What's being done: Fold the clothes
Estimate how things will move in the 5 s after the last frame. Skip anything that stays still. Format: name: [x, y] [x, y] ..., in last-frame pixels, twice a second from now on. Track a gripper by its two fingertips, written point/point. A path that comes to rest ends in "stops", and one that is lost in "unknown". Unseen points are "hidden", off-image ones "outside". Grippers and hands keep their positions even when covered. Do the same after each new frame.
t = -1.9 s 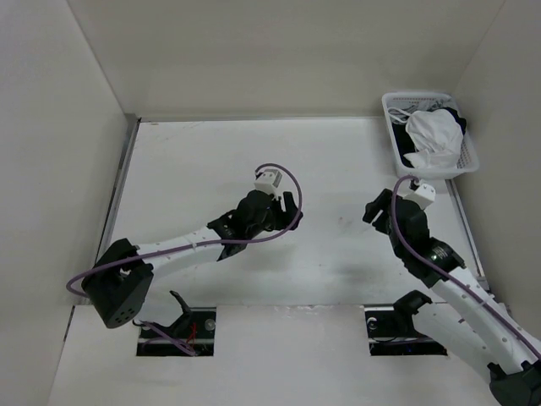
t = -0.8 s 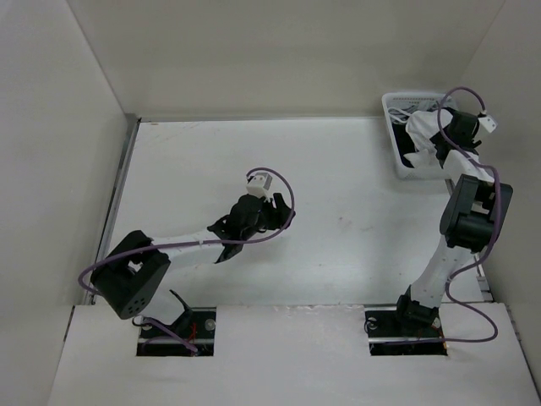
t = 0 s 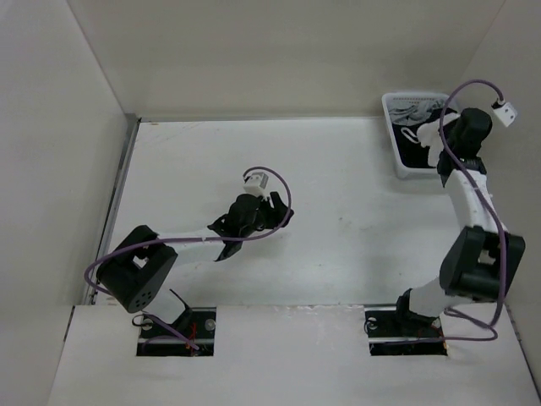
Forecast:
white camisole: [438, 137] [320, 177] [299, 199] [283, 215] [282, 214] [269, 215] [259, 214] [251, 187] [237, 210] [283, 203] [290, 202]
robot's left gripper: [279, 210]/[292, 211] [245, 193]/[258, 190] [236, 226]/[250, 222] [244, 219]/[257, 215] [249, 211]/[253, 210] [231, 194]/[233, 193] [212, 162]/[215, 161] [211, 135]/[213, 134] [206, 125]/[208, 124] [259, 159]/[272, 157] [224, 234]/[234, 230]
robot's right gripper: [454, 122]/[454, 122] [341, 146]/[350, 149] [336, 220]/[340, 222] [324, 213]/[334, 217] [326, 214]/[330, 216] [317, 203]/[317, 203] [322, 204]/[322, 204] [308, 221]/[308, 221] [298, 222]/[298, 222] [323, 228]/[323, 228] [327, 222]/[327, 222]

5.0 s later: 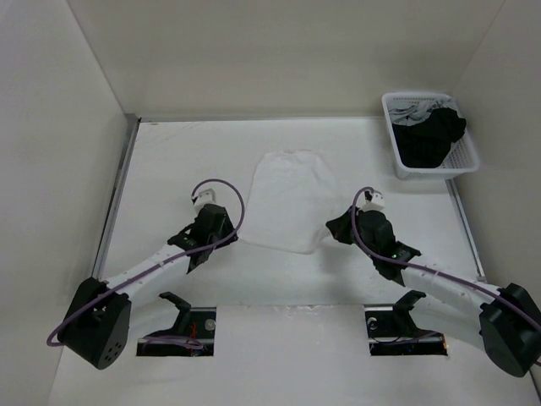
white camisole: [290, 202] [290, 202] [287, 199] [276, 202] [267, 206] [277, 151] [281, 185] [279, 218] [279, 198] [280, 193] [281, 191]
robot's left gripper: [224, 234]/[234, 230] [235, 236]/[244, 233] [235, 228]/[238, 227] [188, 159]/[189, 158] [203, 140]/[205, 139] [201, 108]/[203, 107] [215, 223]/[217, 221] [215, 236]/[217, 234] [229, 162]/[230, 161] [219, 177]/[226, 170] [221, 210]/[227, 204]
robot's right gripper: [327, 222]/[327, 222] [329, 224]/[329, 224] [332, 224]/[332, 224] [371, 185]/[371, 185] [334, 150]/[334, 150] [345, 114]/[345, 114] [333, 235]/[333, 235] [326, 256]/[326, 256] [340, 180]/[340, 180] [334, 178]/[343, 186] [330, 214]/[336, 218]

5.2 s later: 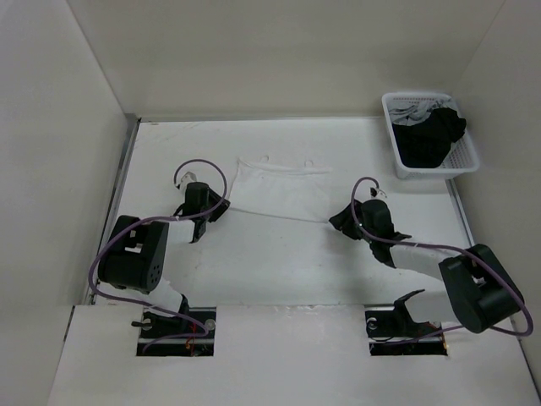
white camisole: [281, 191] [281, 191] [281, 191] [278, 212] [274, 233] [276, 223] [277, 220] [277, 225] [283, 230] [283, 230] [277, 230]
robot's left gripper: [224, 206]/[228, 202] [225, 205]/[227, 204] [226, 205]/[228, 204] [224, 194]/[226, 193] [201, 195]/[203, 194] [216, 200]/[218, 199] [220, 187]/[222, 186] [217, 222]/[219, 220] [212, 239]/[216, 236] [247, 233]/[251, 231] [223, 227]/[227, 223]
robot's right gripper: [330, 218]/[337, 222] [325, 218]/[331, 222] [327, 219]/[328, 219] [329, 213]/[329, 213] [338, 227]/[338, 227] [332, 199]/[332, 199] [333, 191]/[333, 191] [335, 223]/[335, 223] [332, 240]/[337, 243] [331, 235]/[331, 235] [314, 244]/[317, 245]

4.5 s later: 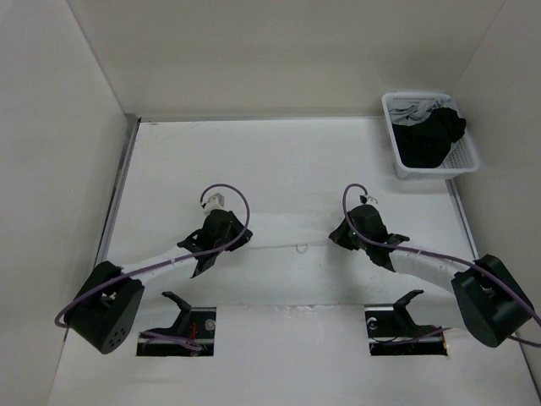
white camisole: [283, 230] [277, 230] [271, 230] [278, 233] [292, 231] [280, 233] [278, 229] [279, 227] [280, 224] stops
robot's left gripper: [246, 234]/[250, 232] [223, 227]/[227, 223] [227, 220]/[233, 215] [235, 220]/[243, 215] [240, 221]/[249, 217] [240, 218]/[248, 213] [248, 221]/[257, 217] [268, 221]/[273, 218] [257, 230]/[263, 227] [254, 230]/[260, 227] [242, 225]/[251, 220]
robot's right gripper: [330, 235]/[330, 235] [314, 243]/[318, 244] [313, 236]/[319, 239] [322, 241]/[322, 241] [320, 213]/[320, 213] [266, 217]/[270, 217] [280, 218]/[280, 218] [276, 224]/[276, 224] [269, 211]/[269, 211] [266, 203]/[266, 203] [269, 200]/[273, 202]

